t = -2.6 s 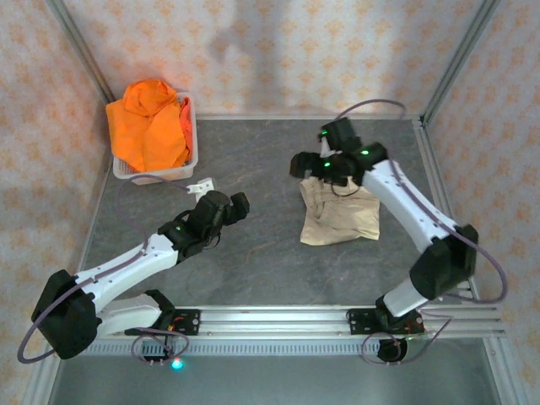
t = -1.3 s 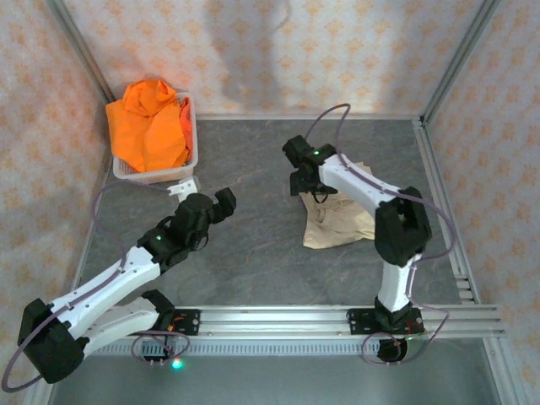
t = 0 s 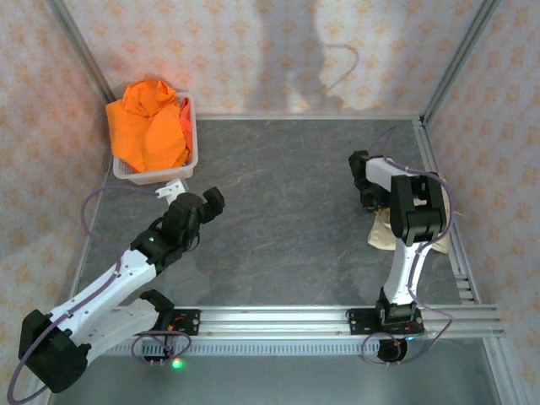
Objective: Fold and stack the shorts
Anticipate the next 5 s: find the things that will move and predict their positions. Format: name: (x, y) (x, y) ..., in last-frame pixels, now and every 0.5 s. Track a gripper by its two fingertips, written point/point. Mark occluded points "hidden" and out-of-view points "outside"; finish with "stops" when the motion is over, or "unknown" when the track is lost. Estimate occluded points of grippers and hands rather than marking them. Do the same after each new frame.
orange shorts: (148, 127) (148, 127) (148, 127) (148, 127) (148, 127) (172, 128) (196, 129) (234, 166) (273, 194) stops
robot's left gripper: (186, 206)/(213, 192) (166, 198)/(194, 181) (137, 150)/(165, 131) (144, 150)/(167, 139) (154, 148)/(158, 146) (117, 87)/(117, 87) (166, 50)/(167, 50) (239, 106)/(239, 106) (288, 169)/(315, 168) (219, 183)/(251, 176) (213, 202)/(239, 191)
robot's right gripper: (384, 209)/(391, 208) (382, 206)/(394, 203) (356, 168)/(388, 171) (345, 183)/(374, 188) (345, 182)/(373, 188) (345, 182)/(373, 188) (346, 179)/(374, 186) (342, 179)/(370, 182) (348, 182)/(377, 186) (316, 208)/(341, 208) (303, 237)/(324, 234)

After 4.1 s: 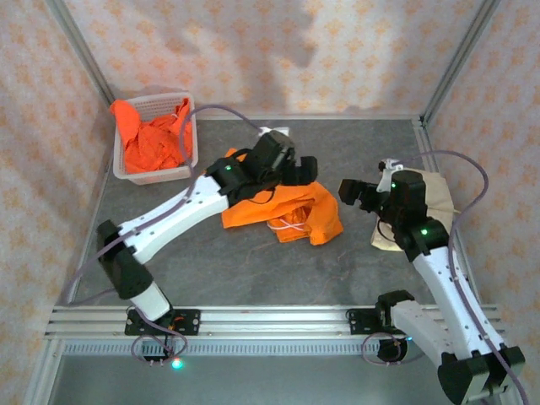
orange shorts: (280, 199) (275, 197) (273, 195) (267, 193) (263, 190) (263, 165) (252, 143) (255, 163) (273, 192) (280, 187) (283, 186)
robot's left gripper: (277, 166)/(310, 165) (212, 196)/(243, 187) (216, 205)/(241, 195) (225, 218)/(240, 211) (230, 191)/(230, 191) (201, 119)/(202, 119) (141, 57)/(141, 57) (173, 65)/(173, 65) (233, 121)/(237, 119) (224, 119)/(249, 108) (221, 197)/(248, 186)
robot's right gripper: (345, 183)/(374, 187) (309, 216)/(333, 215) (304, 239)/(325, 237) (310, 239)/(320, 238) (322, 226)/(323, 226) (339, 175)/(340, 175) (336, 160)/(337, 160) (335, 160)/(336, 160) (335, 167)/(336, 167) (350, 139)/(367, 151) (323, 155)/(344, 167)

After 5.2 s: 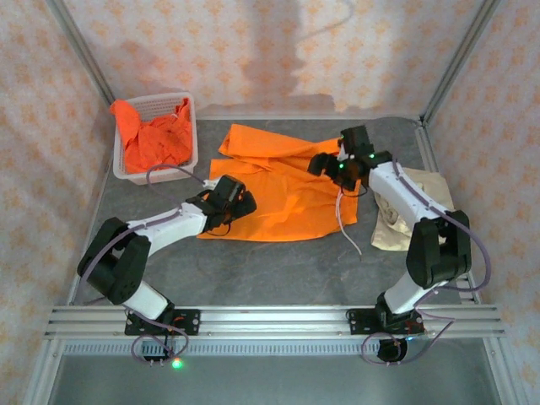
orange shorts: (283, 186) (282, 187) (277, 201) (273, 209) (272, 209) (273, 208) (273, 206) (272, 206) (270, 209) stops
robot's left gripper: (222, 213)/(248, 202) (221, 223)/(246, 211) (213, 238)/(238, 225) (198, 227)/(223, 210) (205, 242)/(228, 226) (211, 233)/(233, 217) (208, 236)/(229, 220) (201, 246)/(222, 228) (195, 209)/(220, 191) (245, 161)/(268, 157) (254, 158)/(270, 160)
robot's right gripper: (313, 170)/(335, 180) (313, 216)/(336, 224) (316, 237)/(337, 245) (297, 193)/(322, 191) (256, 179)/(272, 172) (252, 179)/(259, 175) (261, 155)/(261, 155) (285, 129)/(299, 131) (288, 108)/(311, 111) (312, 159)/(337, 162) (329, 180)/(356, 185)

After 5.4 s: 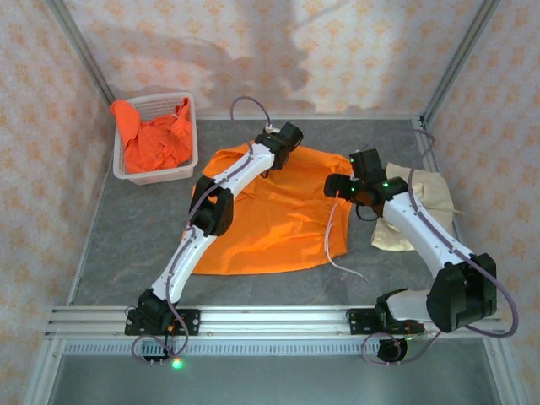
robot's left gripper: (256, 157)/(262, 158) (227, 129)/(236, 128) (228, 96)/(258, 89) (214, 177)/(243, 168) (204, 234)/(231, 224) (186, 230)/(211, 214) (166, 268)/(188, 246) (171, 275)/(186, 260) (171, 274)/(183, 263) (174, 260)/(186, 249) (179, 257)/(182, 255)
robot's right gripper: (331, 187)/(358, 192) (332, 195)/(358, 200) (322, 186)/(346, 193) (316, 162)/(336, 170) (330, 154)/(348, 163) (337, 151)/(356, 162) (340, 179)/(361, 190) (341, 198)/(361, 210) (339, 217)/(358, 229) (339, 220)/(358, 232) (340, 225)/(358, 236)

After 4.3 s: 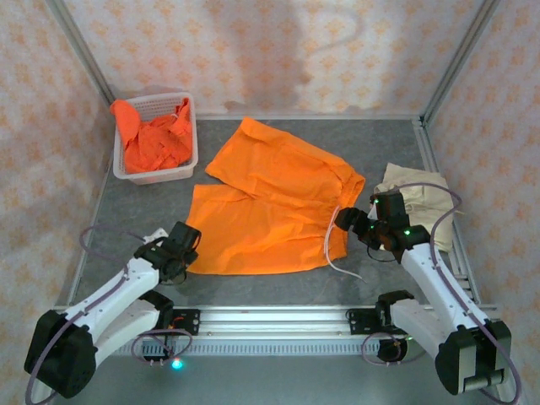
orange shorts: (270, 203) (270, 203) (270, 203) (270, 203) (271, 203) (270, 201) (265, 195) (260, 195) (260, 200) (266, 199) (268, 198)
robot's left gripper: (174, 264)/(186, 253) (176, 260)/(185, 252) (180, 255)/(182, 254) (182, 253)/(183, 252) (183, 254)/(184, 252) (183, 252)/(183, 252) (168, 209)/(168, 209) (153, 171)/(153, 171) (187, 153)/(187, 153) (207, 141)/(207, 141) (214, 133)/(230, 124)
robot's right gripper: (339, 220)/(359, 232) (339, 221)/(359, 233) (336, 241)/(352, 250) (335, 246)/(349, 255) (334, 250)/(342, 255) (338, 250)/(338, 250) (347, 217)/(347, 217) (356, 210)/(356, 210) (358, 201)/(358, 201) (355, 191)/(355, 191) (357, 168)/(370, 181)

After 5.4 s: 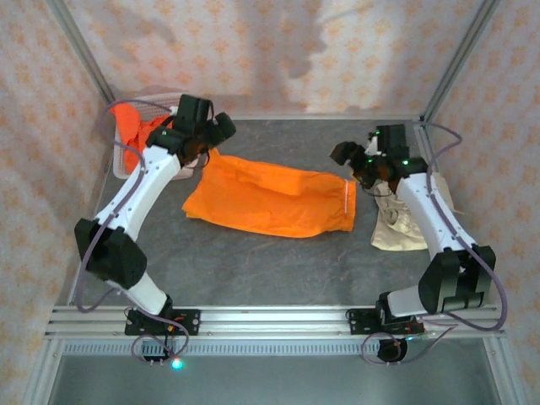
orange shorts: (271, 197) (272, 197) (274, 201) (274, 206) (274, 211) (275, 212) (273, 212) (272, 212) (280, 210) (302, 206) (318, 203)
robot's left gripper: (200, 145)/(227, 128) (213, 196)/(237, 181) (211, 211)/(233, 196) (211, 222)/(234, 206) (206, 215)/(231, 199) (196, 233)/(220, 218) (190, 234)/(214, 219) (190, 234)/(214, 219) (188, 229)/(212, 213) (177, 217)/(201, 200) (176, 220)/(200, 203)
robot's right gripper: (334, 157)/(351, 173) (301, 180)/(319, 193) (307, 171)/(323, 186) (305, 171)/(323, 185) (310, 197)/(329, 210) (315, 217)/(335, 230) (345, 201)/(370, 208) (339, 214)/(359, 219) (341, 215)/(342, 215) (363, 195)/(364, 195) (380, 160)/(380, 160)

